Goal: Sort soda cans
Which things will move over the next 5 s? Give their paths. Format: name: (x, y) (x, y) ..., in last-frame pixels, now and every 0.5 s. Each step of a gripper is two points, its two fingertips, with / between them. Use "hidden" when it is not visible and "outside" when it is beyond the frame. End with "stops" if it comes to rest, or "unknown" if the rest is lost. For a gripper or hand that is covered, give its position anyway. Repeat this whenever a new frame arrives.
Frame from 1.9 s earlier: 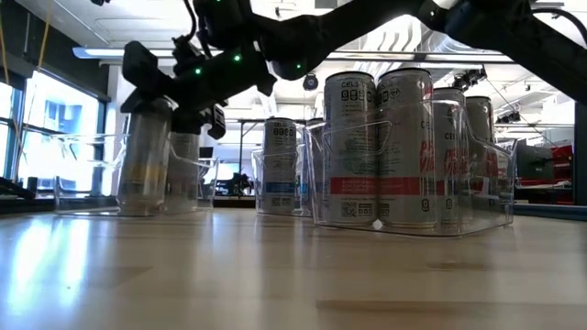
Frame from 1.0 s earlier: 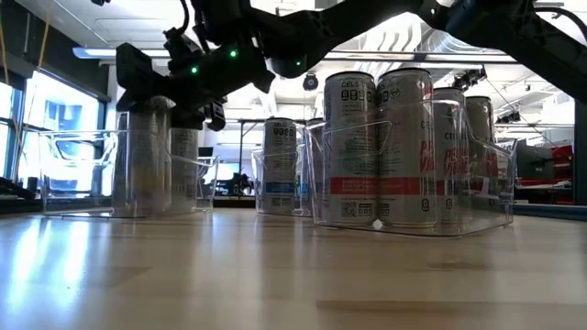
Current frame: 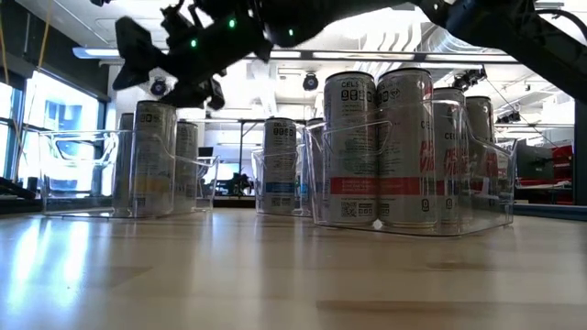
robot's left gripper: outside outside outside outside outside outside (221, 9)/outside (227, 33)/(227, 32) (214, 24)/(214, 24) (205, 20)/(205, 20) (203, 20)/(203, 20)
robot's right gripper: (120, 98)/(158, 114) (133, 77)/(167, 91) (152, 40)/(183, 59) (197, 56)/(222, 71) (285, 76)/(300, 83) (345, 108)/(371, 113) (372, 133)/(386, 134) (371, 168)/(371, 168) (359, 164)/(359, 164) (345, 167)/(345, 167) (335, 173)/(335, 173)

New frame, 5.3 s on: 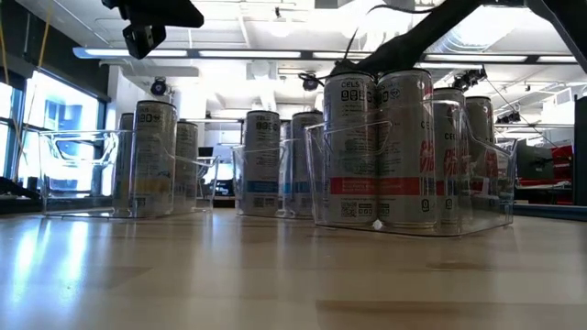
clear bin of blue-striped cans: (293, 177) (276, 175) (269, 174) (269, 174) (266, 175) (259, 175) (246, 176) stops
robot's left gripper: (202, 22)/(202, 22) (202, 22)/(202, 22) (199, 22)/(199, 22) (207, 29)/(207, 29) (216, 36)/(216, 36) (226, 13)/(226, 13) outside outside outside stops
robot's right gripper: (327, 172)/(327, 172) (309, 167)/(309, 167) (306, 148)/(306, 148) (360, 148)/(360, 148) (370, 167)/(370, 167) (351, 181)/(351, 181) (323, 172)/(323, 172) (337, 152)/(337, 152) (355, 67)/(355, 67) outside (565, 183)/(565, 183)

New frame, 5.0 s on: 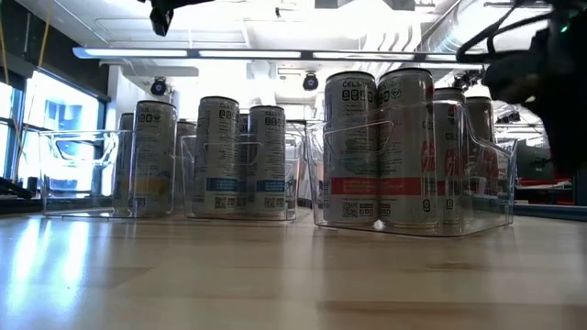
soda can with yellow stripe: (154, 159) (154, 159) (154, 159) (154, 159) (154, 159) (154, 159) (154, 159) (154, 159) (154, 159) (168, 164) (170, 164)
clear bin of yellow-striped cans: (128, 175) (128, 175) (128, 175) (128, 175) (128, 175) (128, 175) (128, 175) (128, 175) (128, 175) (156, 177) (158, 177)
clear bin of red-striped cans: (410, 172) (397, 172) (384, 172) (374, 172) (374, 172) (374, 173) (372, 176) stops
robot's left gripper: outside outside outside outside outside (214, 3)/(214, 3) outside outside (102, 7)/(102, 7) (100, 156)/(100, 156) (93, 101)/(93, 101)
robot's right gripper: (565, 183)/(565, 183) (496, 192)/(496, 192) (438, 182)/(438, 182) (452, 145)/(452, 145) (458, 124)/(458, 124) (392, 161)/(392, 161) (374, 162)/(374, 162) (372, 132)/(372, 132) (368, 128)/(368, 128) (361, 131)/(361, 131) (341, 120)/(341, 120)

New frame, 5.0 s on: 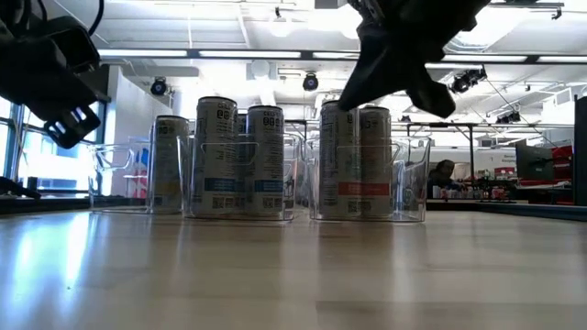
robot's left gripper: (93, 101)/(93, 101) (146, 126)/(146, 126) (190, 149)/(190, 149) (221, 166)/(221, 166) (218, 125)/(218, 125) (172, 119)/(172, 119) (159, 95)/(159, 95) (162, 99)/(162, 99) (162, 99)/(162, 99) (162, 100)/(162, 100) (161, 85)/(161, 85)
robot's right gripper: (341, 120)/(341, 120) (329, 109)/(329, 109) (305, 45)/(305, 45) (317, 38)/(317, 38) (320, 41)/(320, 41) (327, 9)/(327, 9) (343, 16)/(343, 16) (383, 25)/(383, 25) (420, 81)/(420, 81) (433, 126)/(433, 126) (453, 179)/(453, 179)

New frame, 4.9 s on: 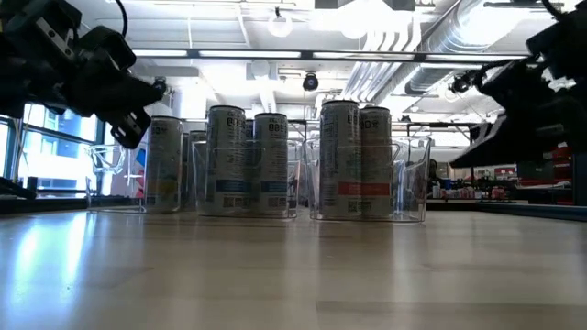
robot's left gripper: (162, 97)/(162, 97) (131, 10)/(131, 10) outside outside (129, 55)/(129, 55) (129, 65)/(129, 65) stops
robot's right gripper: (450, 171)/(450, 171) (456, 175)/(456, 175) (451, 106)/(451, 106) (461, 82)/(461, 82) stops

